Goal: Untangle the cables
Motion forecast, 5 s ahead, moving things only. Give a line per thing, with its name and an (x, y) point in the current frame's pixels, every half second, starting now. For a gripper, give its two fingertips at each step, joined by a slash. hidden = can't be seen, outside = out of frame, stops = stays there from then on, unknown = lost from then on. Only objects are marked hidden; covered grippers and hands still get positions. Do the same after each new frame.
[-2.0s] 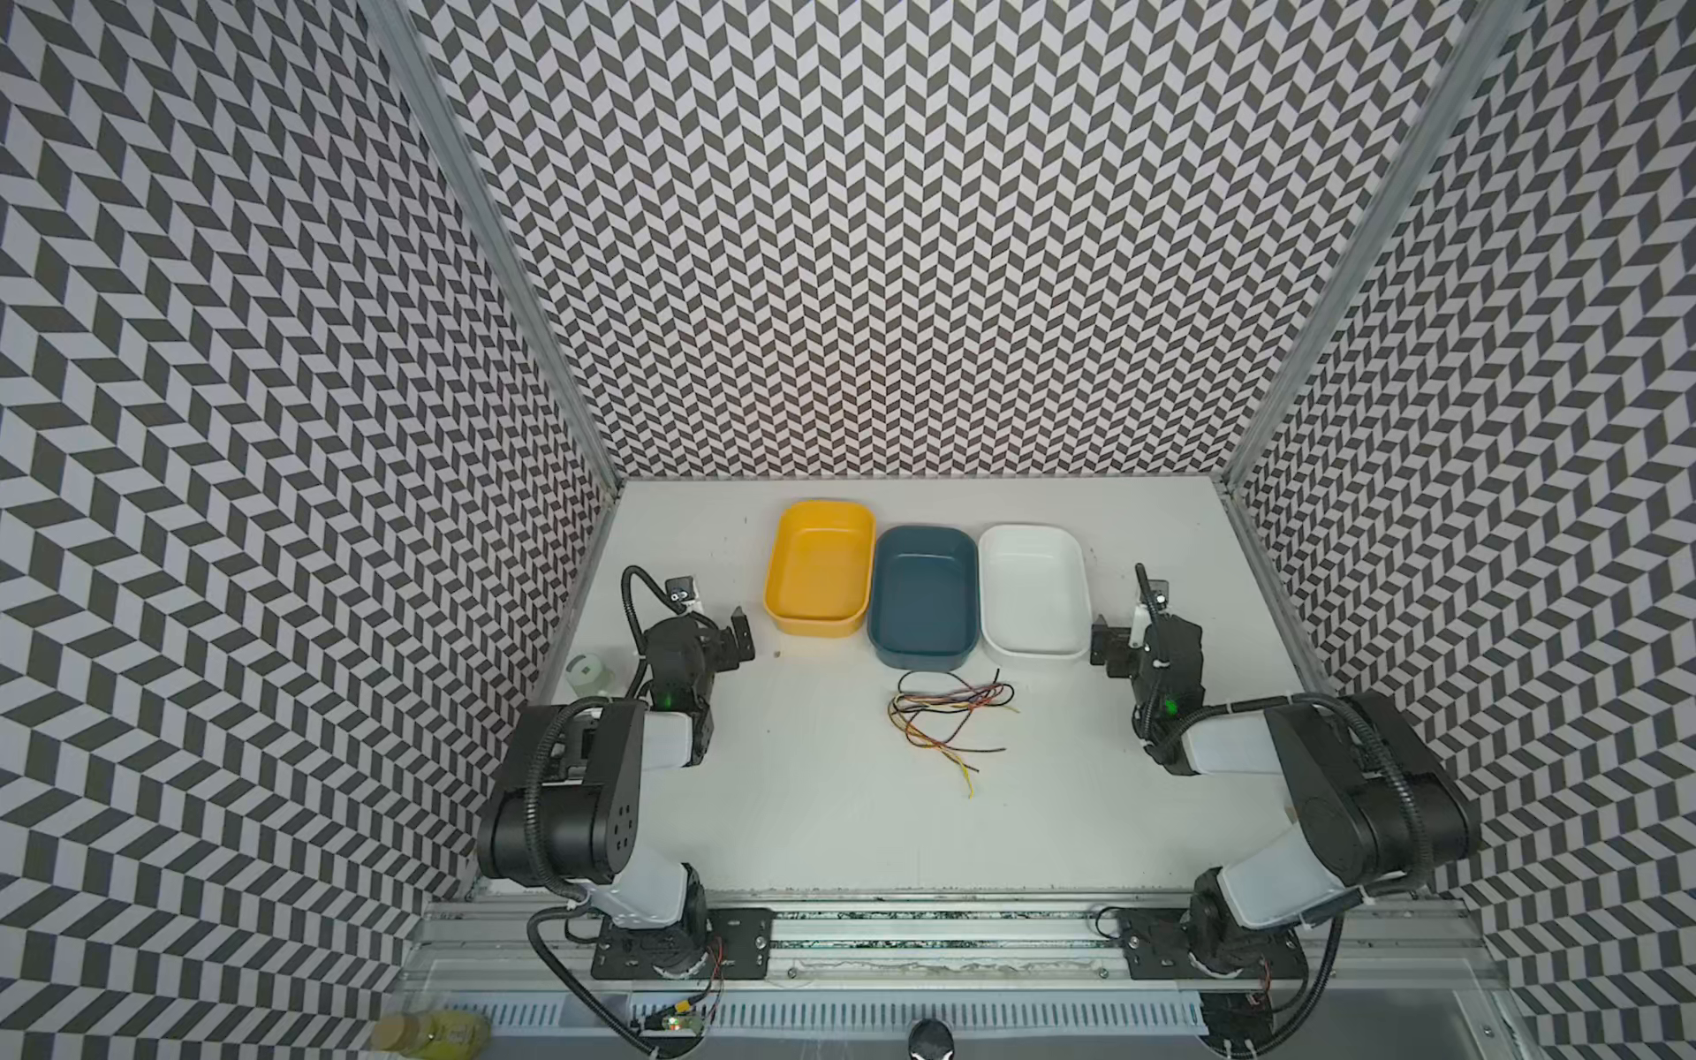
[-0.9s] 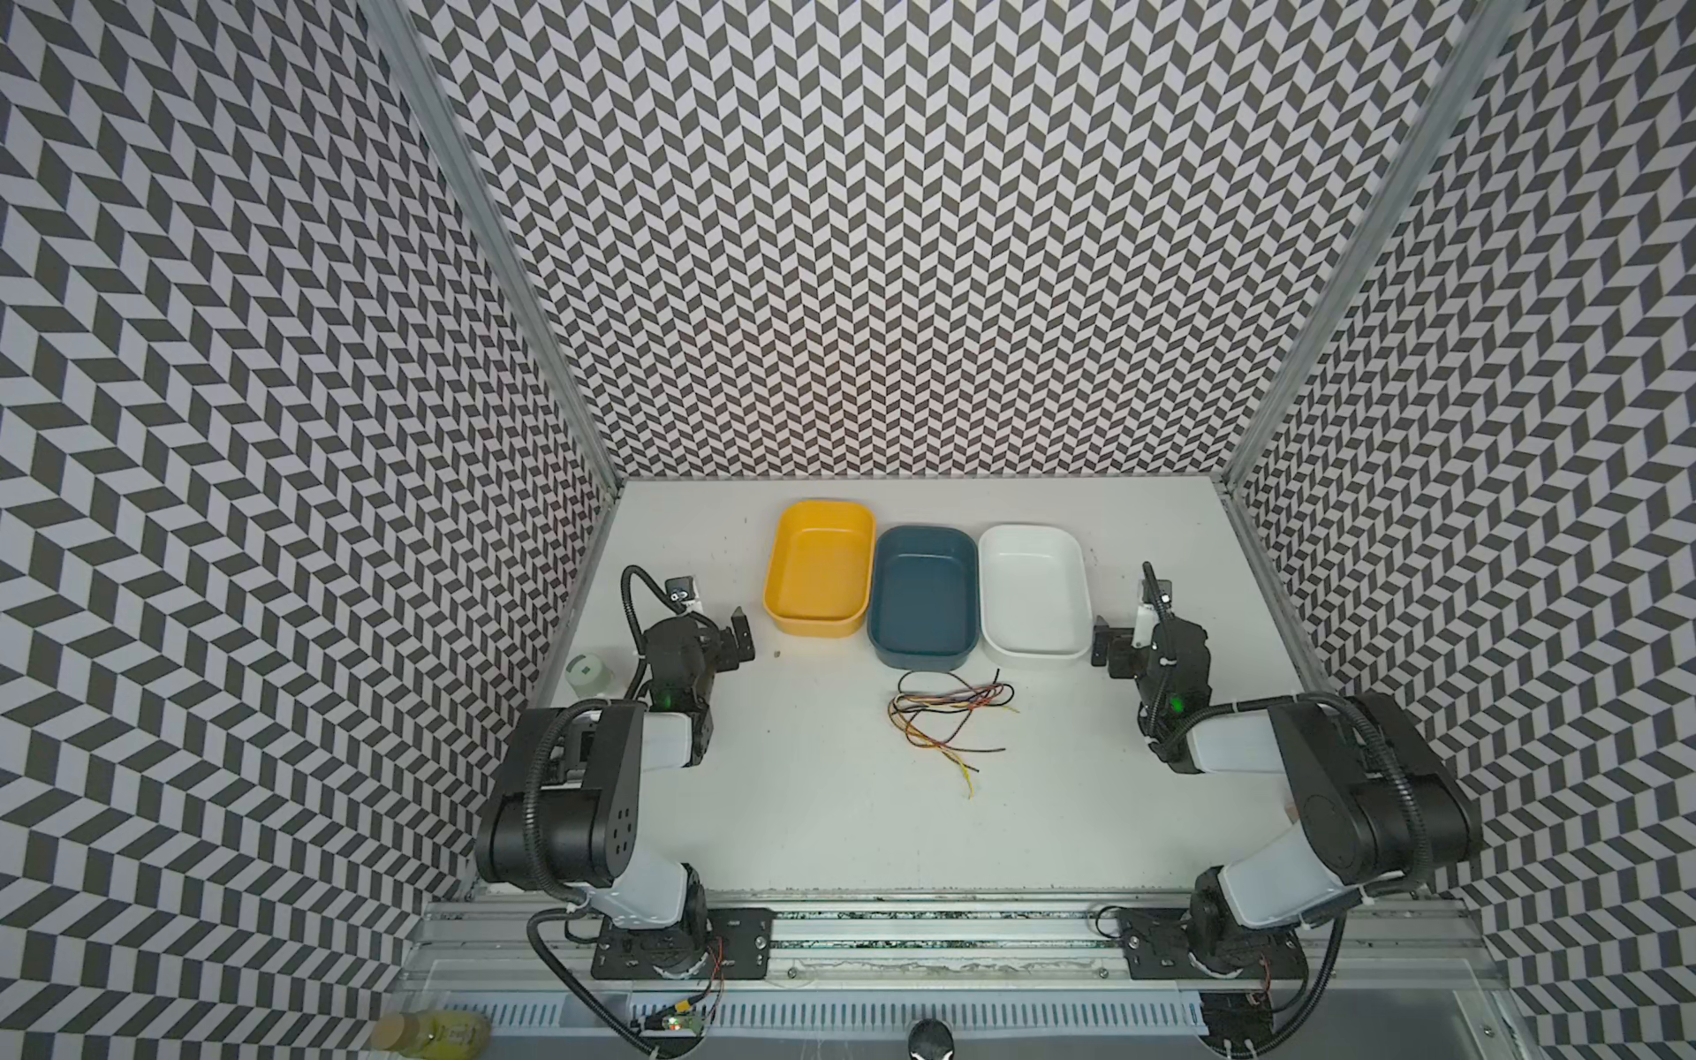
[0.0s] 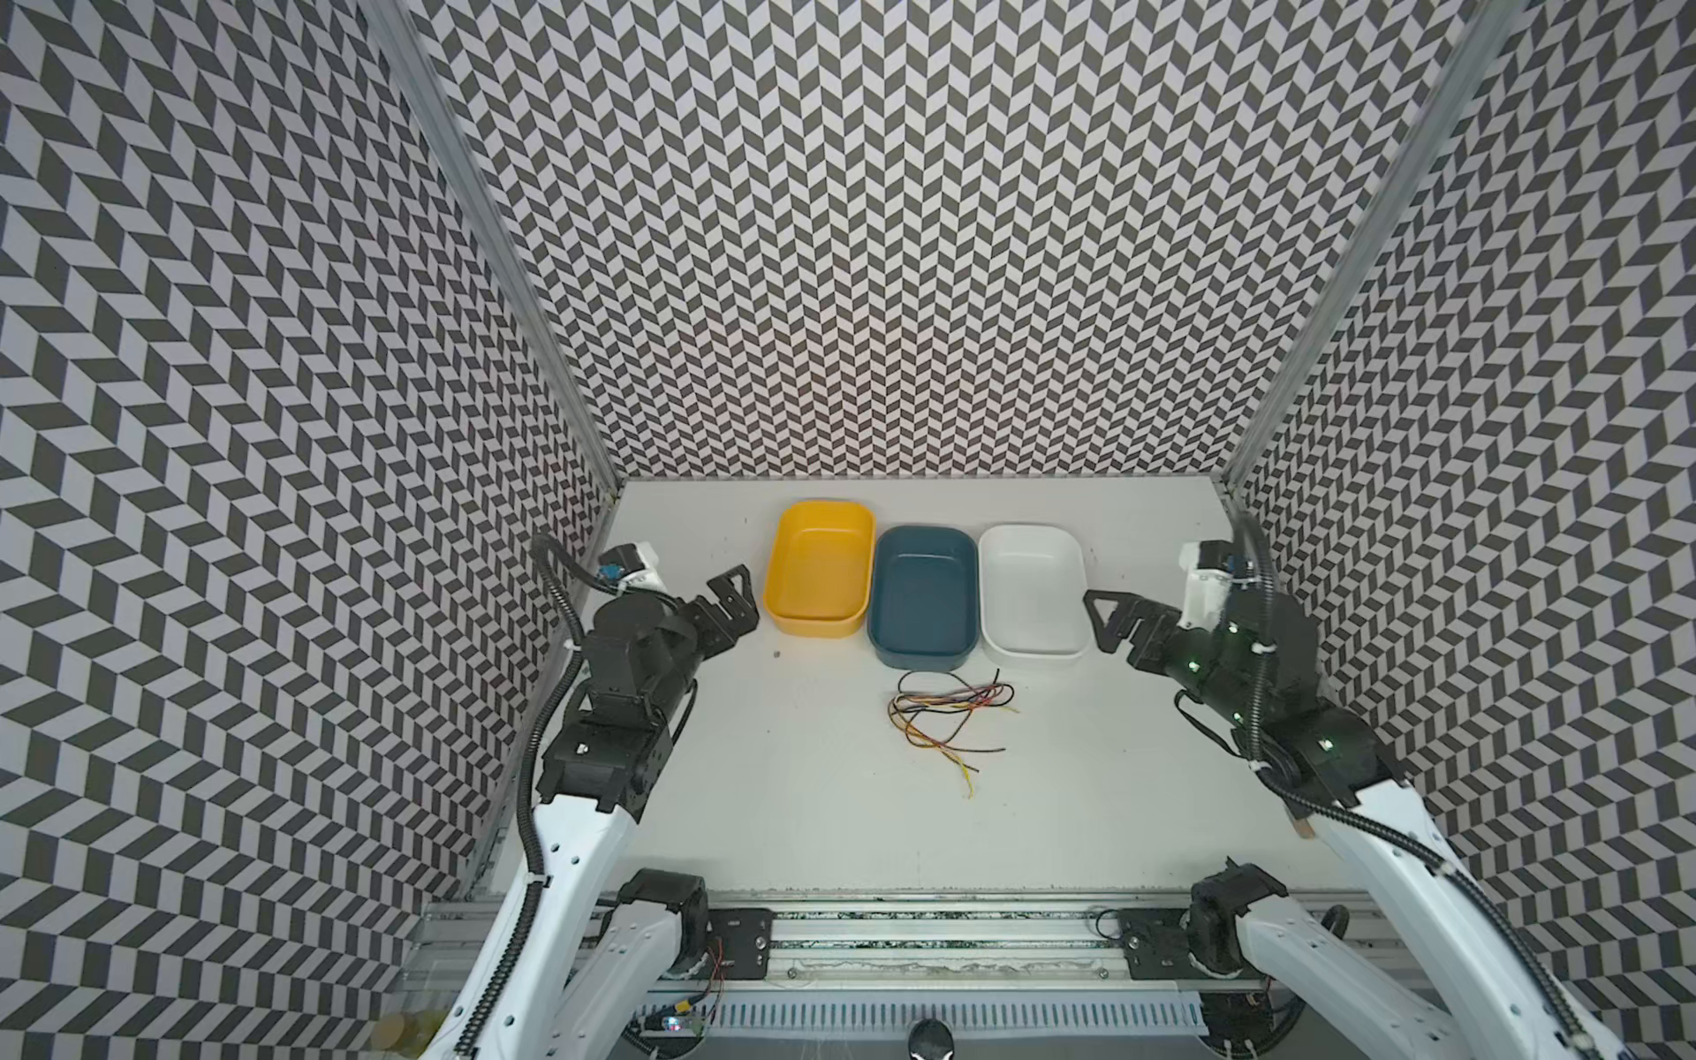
yellow cable: (949, 731) (949, 731) (949, 731) (949, 731) (938, 734) (936, 742) (936, 742) (936, 745) (962, 758) (969, 747) (972, 762)
left gripper: (713, 578)/(745, 564) (763, 599)/(787, 594) (771, 631)/(794, 625) (779, 662)/(800, 657) (782, 662)/(803, 657) (787, 665)/(808, 662) (790, 668)/(811, 665) (792, 668)/(814, 665) (795, 670)/(816, 668) (830, 706)/(858, 703) (888, 713)/(917, 727)
right gripper: (1084, 596)/(1116, 591) (975, 710)/(996, 684) (966, 704)/(984, 681) (957, 697)/(972, 678) (959, 700)/(970, 686) (957, 697)/(965, 689) (954, 700)/(962, 692) (946, 700)/(954, 692) (946, 694)/(951, 689) (937, 681)/(940, 674) (927, 697)/(930, 690)

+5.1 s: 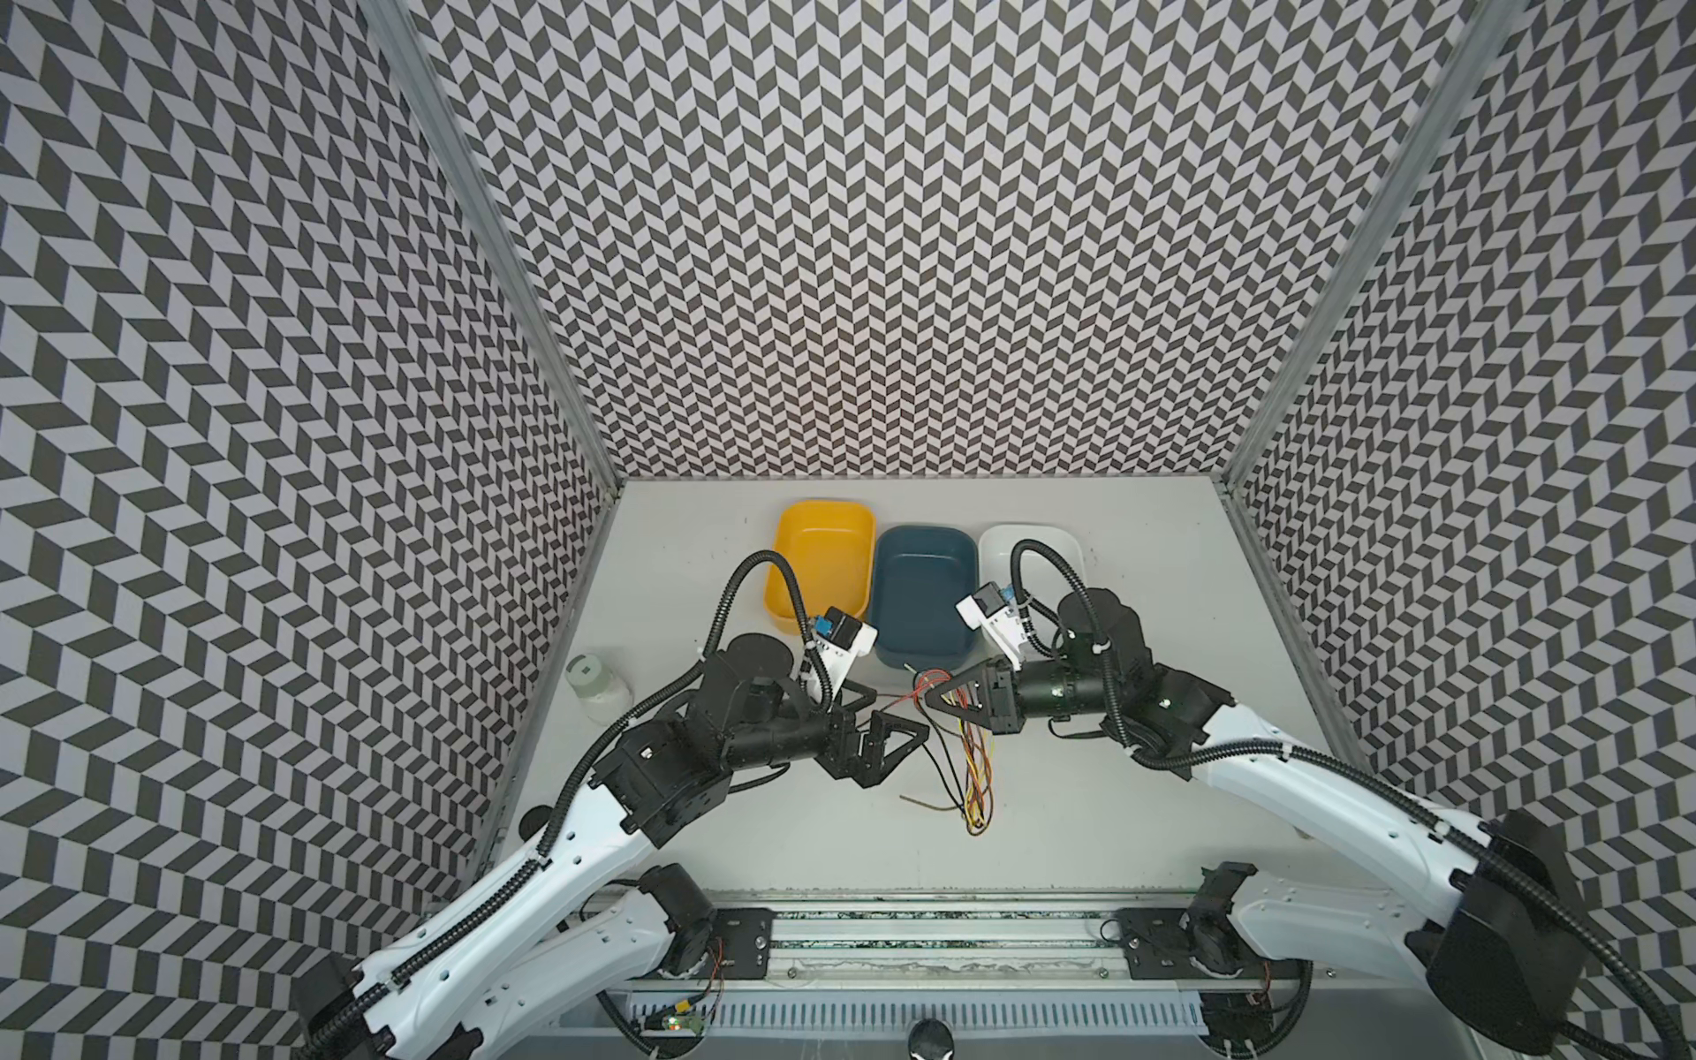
red, black and yellow cable bundle: (954, 745) (958, 760) (959, 771) (958, 779) (957, 788) (937, 776) (914, 761) (900, 751) stops
yellow cable: (972, 766) (980, 783) (984, 794) (986, 800) (988, 807) (965, 786) (939, 760) (929, 744) stops
left gripper: (901, 713)/(930, 731) (907, 709)/(926, 733) (913, 711)/(925, 733) (920, 717)/(926, 733) (926, 722)/(927, 732) (910, 713)/(912, 721) (892, 701)/(895, 709) stops
right gripper: (925, 702)/(928, 694) (923, 721)/(926, 711) (922, 734)/(925, 724) (922, 744)/(925, 733) (922, 753)/(925, 743) (926, 758)/(930, 739) (933, 762)/(941, 735) (947, 770)/(966, 741) (939, 756)/(970, 730) (933, 758)/(962, 737) (928, 765)/(954, 747)

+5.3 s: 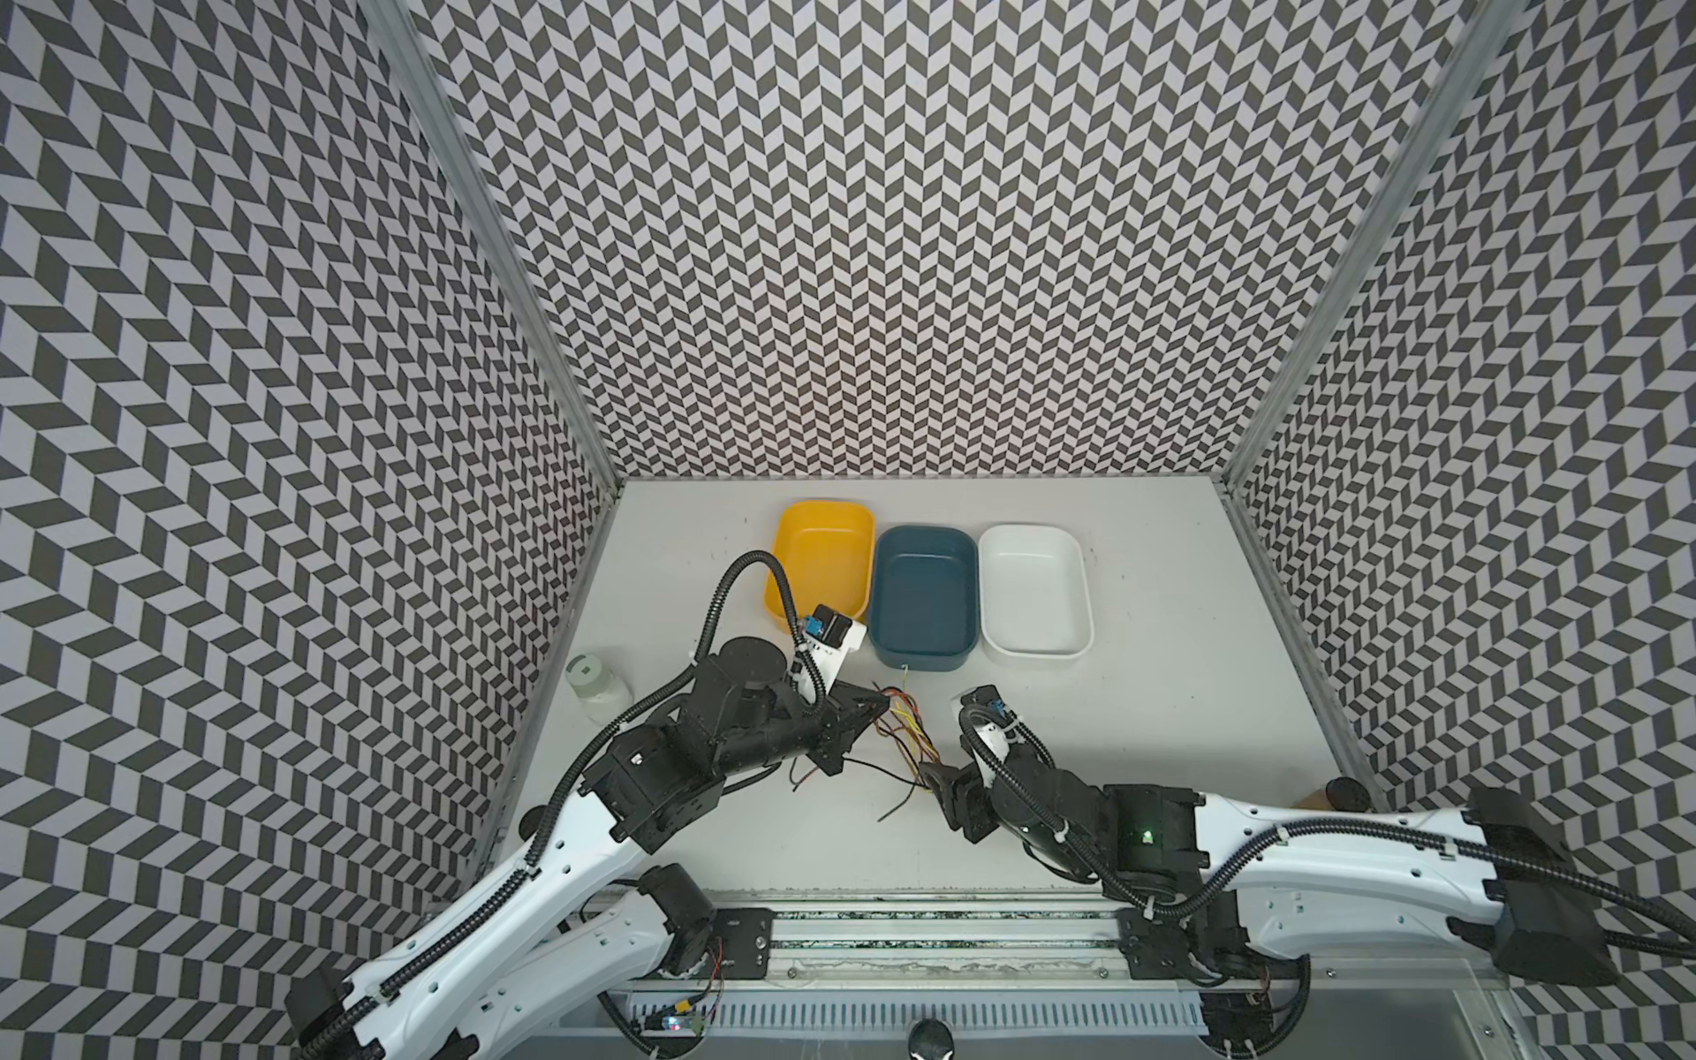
red, black and yellow cable bundle: (893, 745) (895, 737) (907, 714) (917, 716) (906, 747) (909, 732) (921, 724) (933, 715) (922, 730) (910, 745) (904, 756)
yellow cable: (920, 737) (921, 720) (928, 692) (939, 695) (930, 738) (930, 718) (940, 702) (951, 686) (941, 706) (931, 726) (929, 736)
left gripper: (888, 694)/(890, 702) (894, 701)/(897, 709) (890, 710)/(893, 718) (900, 729)/(903, 737) (899, 727)/(901, 735) (901, 710)/(904, 718) (904, 723)/(906, 731) (906, 737)/(909, 745) (900, 734)/(903, 742) (894, 732)/(896, 740) (890, 743)/(892, 751)
right gripper: (925, 768)/(949, 753) (931, 745)/(948, 734) (957, 714)/(973, 709) (961, 717)/(989, 708) (934, 747)/(972, 719) (933, 752)/(972, 719) (945, 734)/(980, 711) (957, 715)/(988, 702) (980, 711)/(1019, 700) (1004, 706)/(1051, 697) (987, 702)/(1039, 691)

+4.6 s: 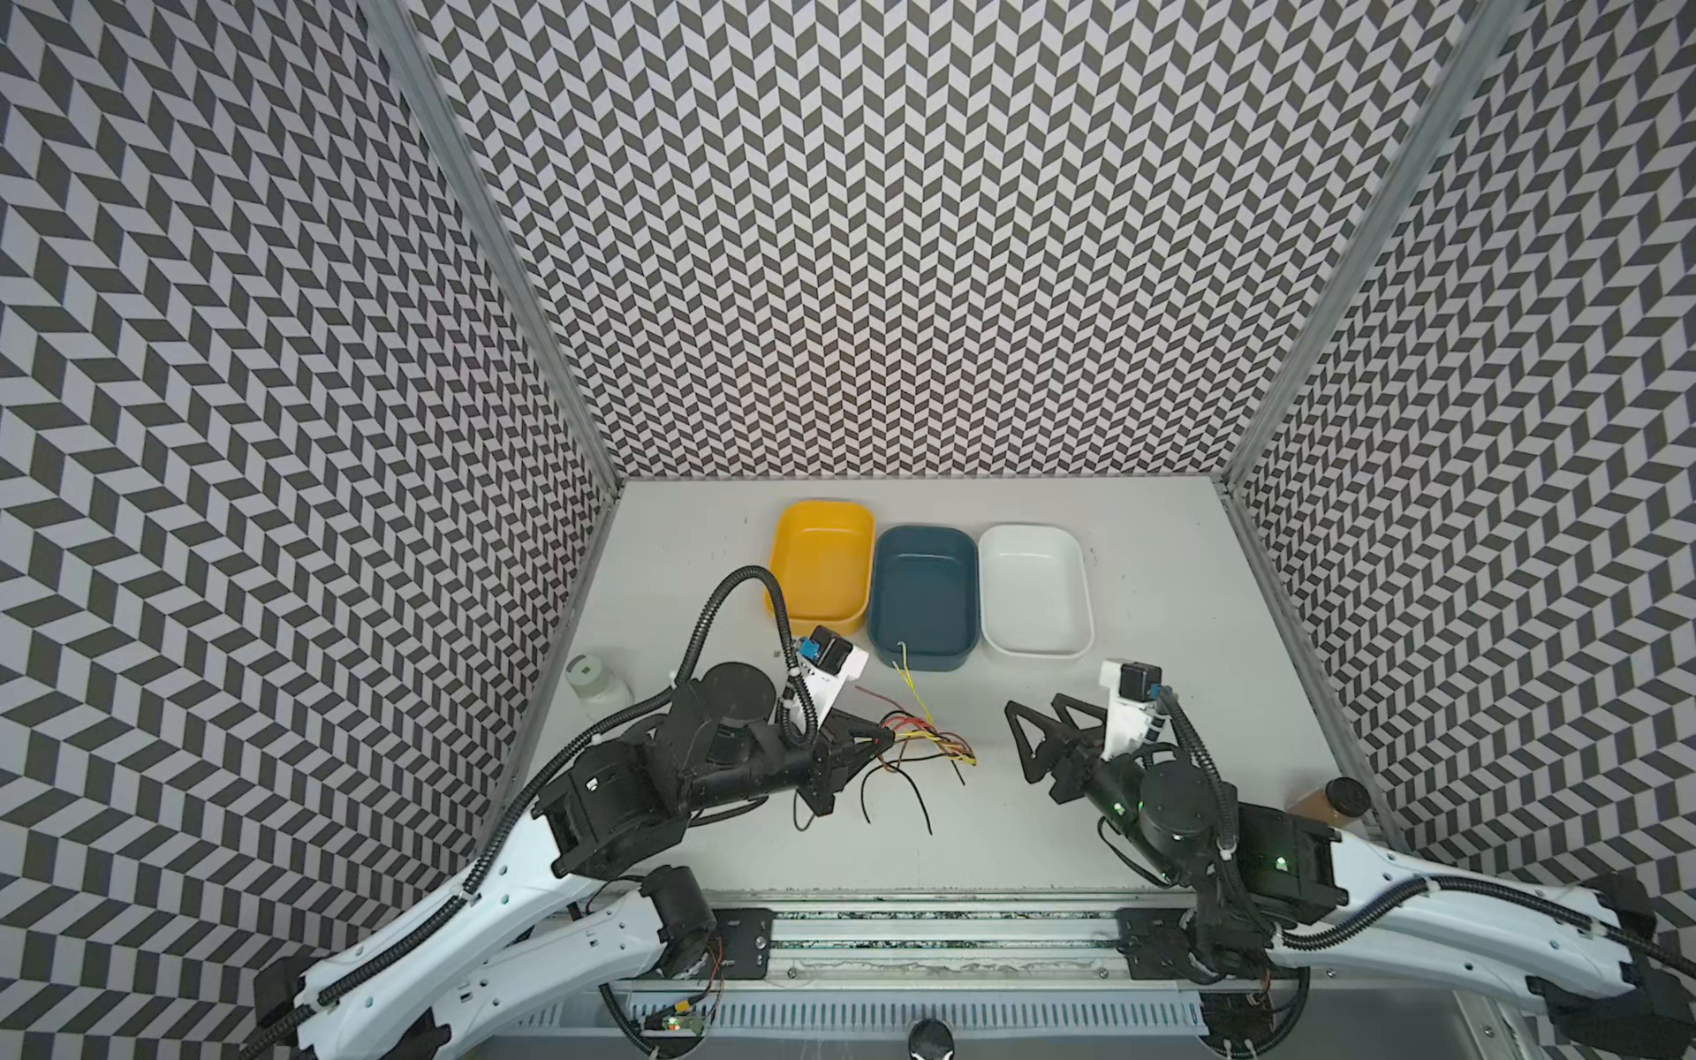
red, black and yellow cable bundle: (909, 747) (906, 758) (920, 774) (932, 780) (938, 765) (943, 751) (954, 738) (965, 737) (964, 739) (957, 742) (944, 735)
yellow cable: (930, 729) (931, 739) (940, 761) (950, 772) (962, 759) (974, 746) (988, 726) (1002, 722) (1002, 726) (998, 730) (984, 724)
left gripper: (893, 731)/(896, 739) (891, 746)/(893, 754) (900, 766)/(903, 774) (901, 776)/(904, 784) (886, 767)/(888, 775) (870, 758)/(873, 766) (863, 756)/(866, 764) (861, 750)/(864, 758) (858, 747)/(861, 755) (852, 742)/(855, 750) (869, 719)/(872, 727)
right gripper: (1007, 705)/(1055, 697) (980, 706)/(1031, 695) (931, 732)/(967, 720) (910, 741)/(934, 729) (944, 716)/(960, 706) (978, 691)/(987, 683) (1009, 677)/(1015, 669) (1033, 680)/(1038, 672) (1030, 689)/(1036, 681) (1031, 690)/(1041, 681) (1032, 697)/(1061, 688)

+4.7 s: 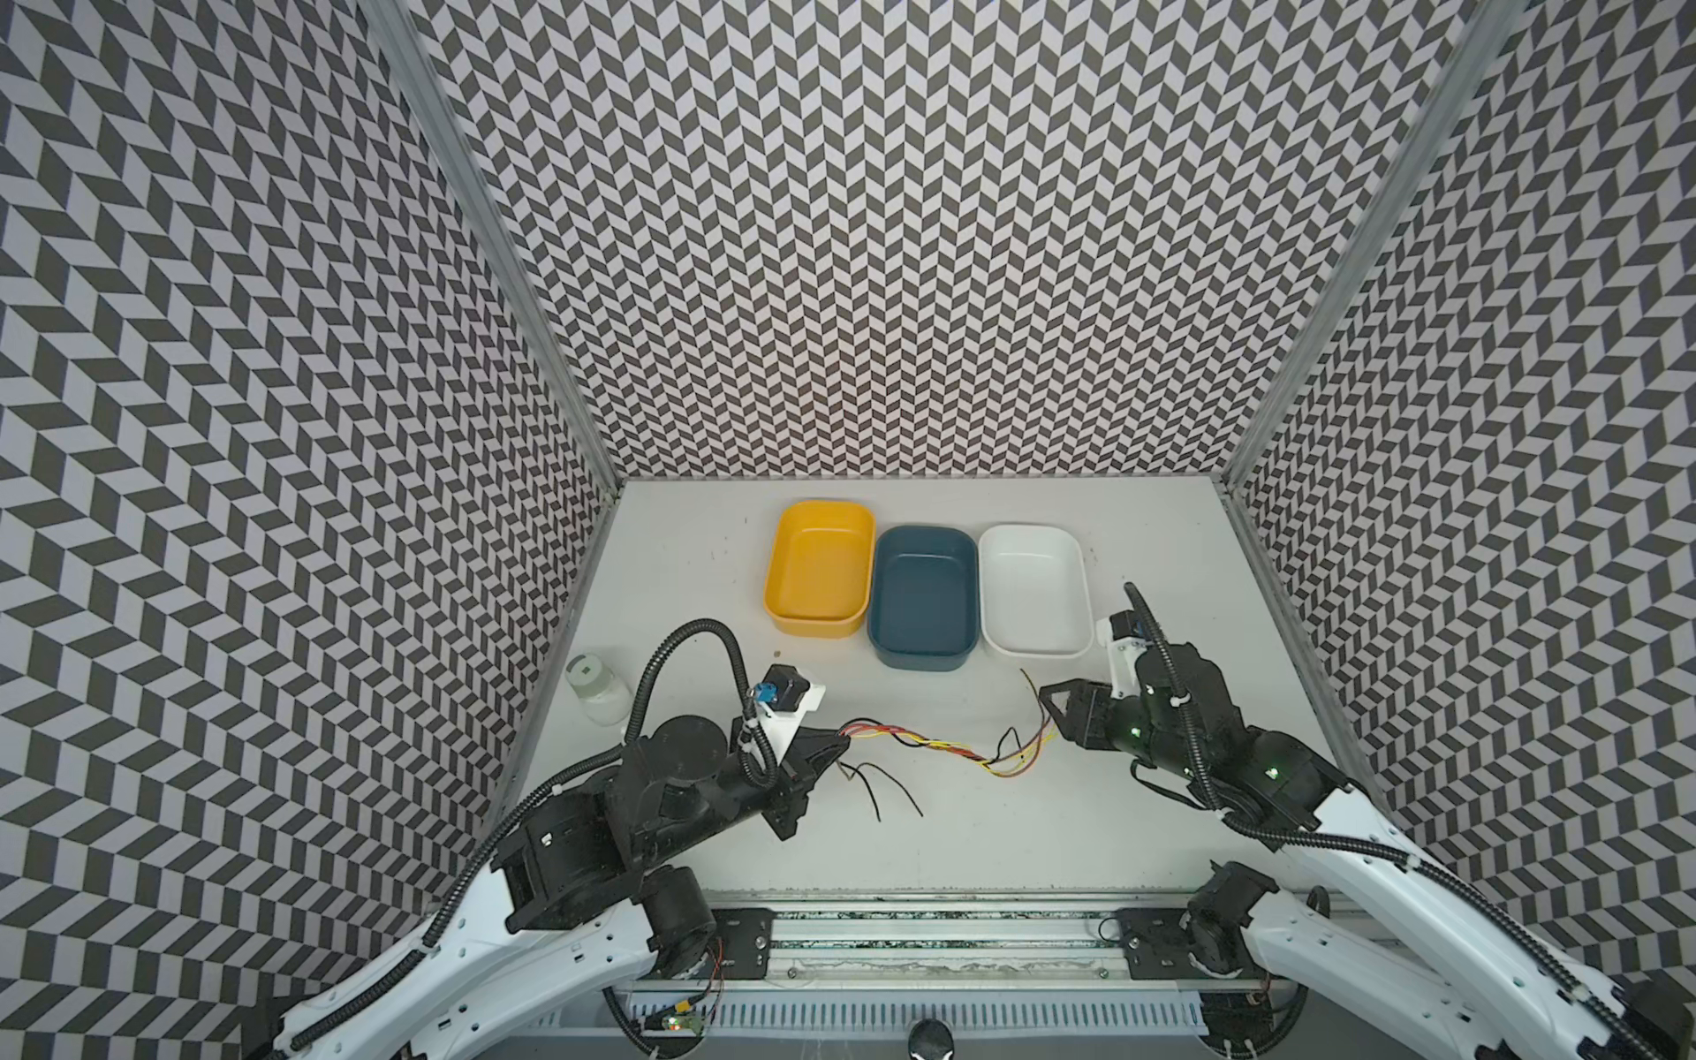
red, black and yellow cable bundle: (943, 750) (945, 724) (950, 708) (957, 707) (962, 704) (984, 700) (998, 694) (1011, 689) (1022, 684) (1014, 686) (1006, 688)
yellow cable: (986, 742) (983, 712) (985, 690) (996, 684) (1005, 676) (1036, 665) (1051, 657) (1064, 649) (1073, 641) (1055, 641) (1036, 641)
left gripper: (848, 734)/(851, 742) (883, 709)/(886, 717) (906, 692)/(909, 700) (906, 693)/(909, 701) (907, 699)/(910, 707) (914, 710)/(917, 718) (909, 710)/(920, 727) (903, 710)/(922, 736) (901, 710)/(928, 745) (920, 705)/(952, 750) (938, 701)/(977, 754)
right gripper: (1039, 692)/(1065, 681) (1028, 701)/(1059, 692) (1005, 708)/(1039, 701) (974, 705)/(1004, 700) (972, 688)/(993, 685) (972, 670)/(980, 666) (980, 662)/(988, 655) (989, 652)/(995, 645) (994, 645)/(1000, 637) (979, 650)/(984, 642) (963, 656)/(969, 648)

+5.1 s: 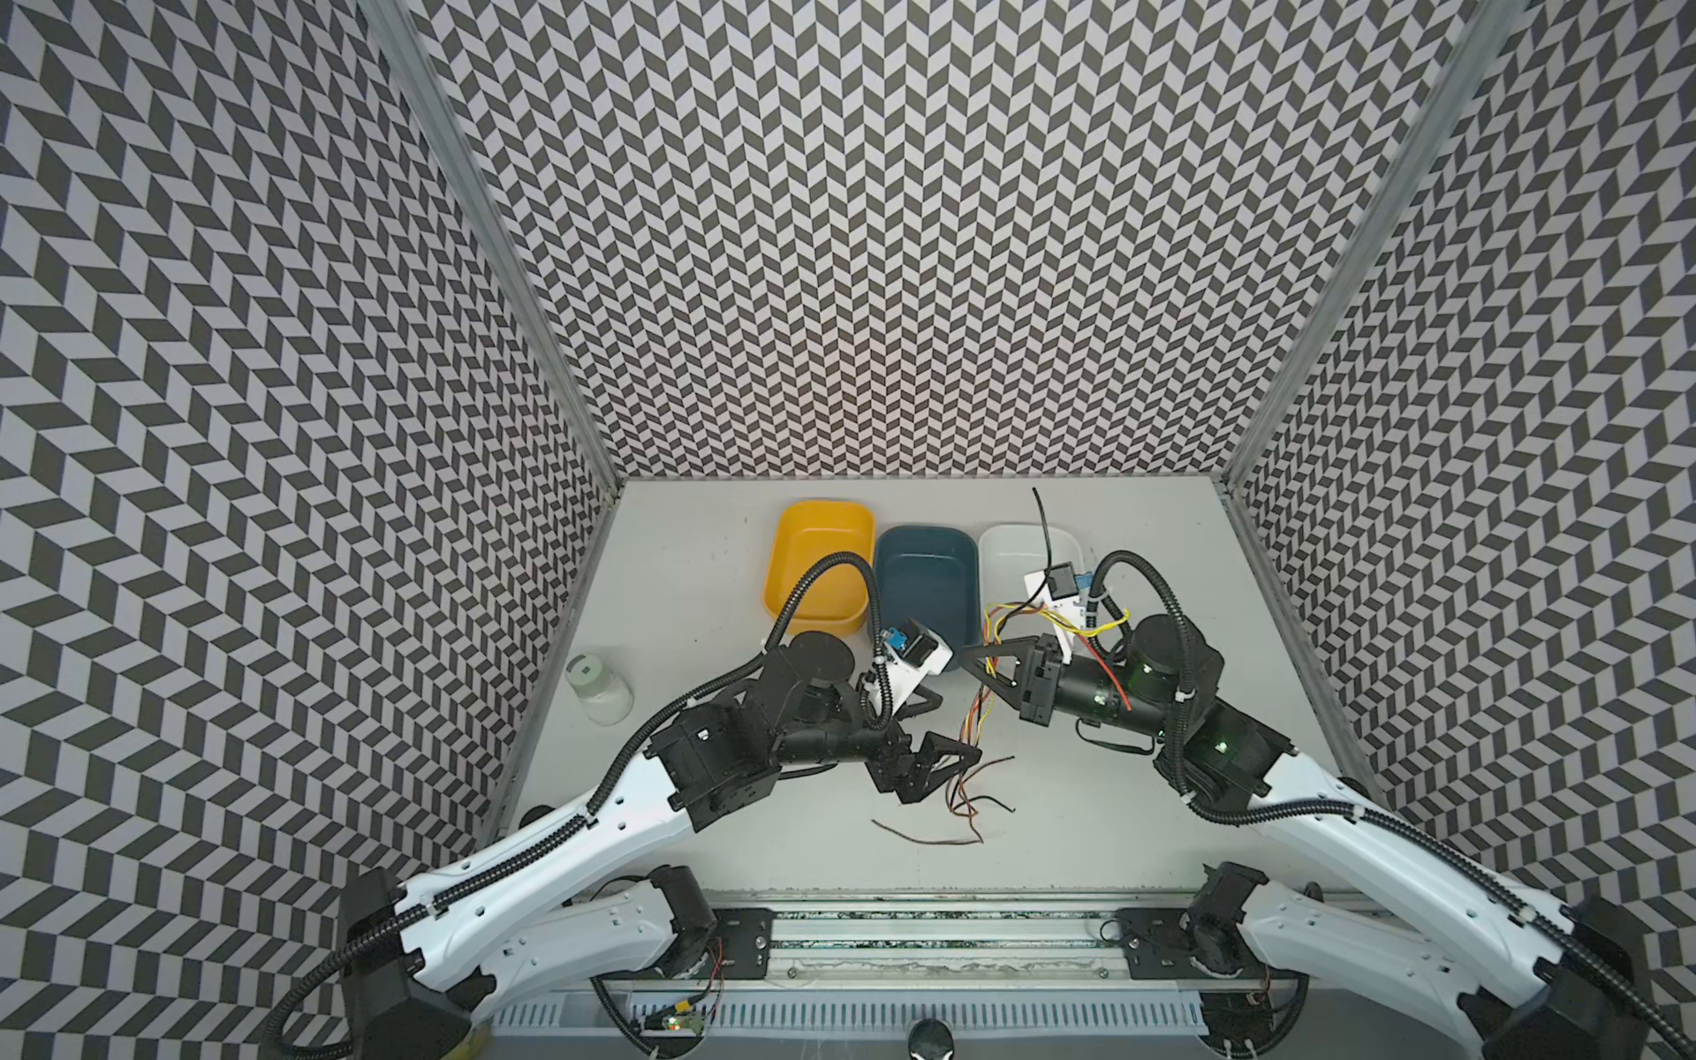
red, black and yellow cable bundle: (1004, 689) (996, 691) (989, 694) (978, 684) (975, 670) (962, 673) (943, 663) (926, 652) (912, 639) (872, 625) (817, 610)
yellow cable: (1031, 641) (1033, 642) (1035, 644) (1026, 636) (1012, 617) (1012, 617) (1024, 625) (1044, 631) (1096, 626) (1130, 604) (1055, 589)
left gripper: (943, 700)/(983, 755) (948, 697)/(972, 734) (953, 695)/(960, 712) (951, 692)/(954, 700) (946, 686)/(949, 694) (938, 681)/(941, 689) (909, 669)/(913, 676) (882, 658)/(887, 663) (864, 650)/(870, 655) (834, 653)/(842, 658) (776, 658)/(786, 661)
right gripper: (959, 657)/(965, 649) (959, 659)/(965, 652) (959, 662)/(965, 654) (954, 668)/(959, 660) (951, 673)/(957, 665) (959, 676)/(965, 668) (977, 680)/(981, 672) (1000, 683)/(1002, 675) (1044, 674)/(1047, 666) (1076, 654)/(1082, 646) (1025, 651)/(1032, 643)

